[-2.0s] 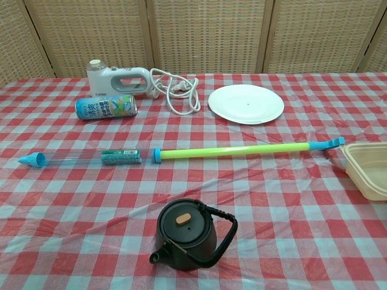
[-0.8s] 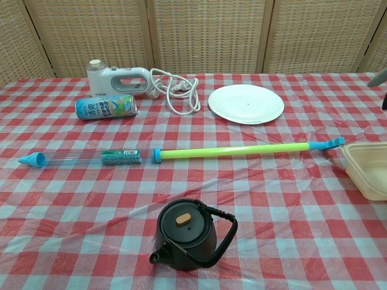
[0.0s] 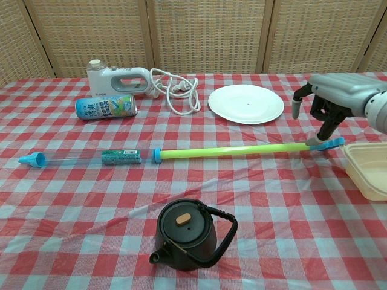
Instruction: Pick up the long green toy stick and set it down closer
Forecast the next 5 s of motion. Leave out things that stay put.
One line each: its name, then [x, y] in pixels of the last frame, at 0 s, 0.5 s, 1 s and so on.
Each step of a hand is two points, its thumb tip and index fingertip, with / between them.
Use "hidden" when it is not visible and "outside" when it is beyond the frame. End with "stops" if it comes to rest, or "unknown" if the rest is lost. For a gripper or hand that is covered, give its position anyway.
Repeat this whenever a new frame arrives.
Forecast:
green and blue toy water squirter: [183, 153] [183, 153] [183, 153] [183, 155] [180, 153] [177, 146] [189, 115] [190, 95] [197, 83] [196, 76] [198, 75]
right robot hand: [307, 143]/[295, 118] [293, 149]/[287, 133] [303, 152]/[296, 138] [305, 156]/[303, 146] [300, 149]/[301, 138] [296, 137]/[298, 126] [290, 118]/[294, 106] [288, 103]/[293, 91] [291, 91]/[297, 77] [297, 85]/[303, 69] [304, 84]/[310, 69]

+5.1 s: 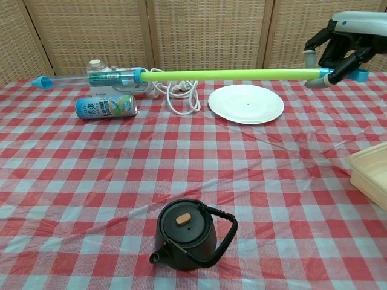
green and blue toy water squirter: [199, 75] [197, 73] [191, 77] [190, 79] [189, 77] [188, 81] [187, 89] [183, 99] [178, 107] [177, 111] [178, 113]
left robot hand: outside [0, 76]/[3, 47] [4, 86]/[20, 63] [13, 92]/[28, 73] [20, 99]/[32, 83] [23, 99]/[32, 84] [33, 101]/[43, 89] [46, 105]/[56, 94] [60, 109]/[69, 98] [71, 112]/[80, 100] [81, 114]/[90, 101]
right robot hand: [305, 85]/[311, 69] [309, 82]/[316, 65] [308, 85]/[314, 68] [309, 88]/[316, 71] [308, 85]/[315, 68] [306, 89]/[313, 72] [293, 98]/[298, 81] [277, 111]/[281, 94] [261, 121]/[263, 104] [249, 127]/[252, 109] [241, 130]/[244, 112]

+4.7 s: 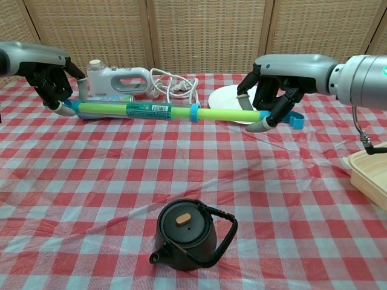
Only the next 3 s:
green and blue toy water squirter: [177, 112] [178, 114] [176, 118] [178, 120] [185, 163] [187, 180] [187, 181]
left robot hand: [74, 114]/[83, 100] [85, 115]/[94, 101] [93, 115]/[102, 105] [94, 122]/[103, 111] [86, 124]/[98, 115] [73, 122]/[91, 95] [27, 111]/[41, 66]
right robot hand: [246, 129]/[249, 111] [238, 131]/[241, 113] [234, 134]/[236, 115] [241, 135]/[242, 115] [255, 140]/[250, 119] [268, 145]/[248, 109] [308, 147]/[276, 87]

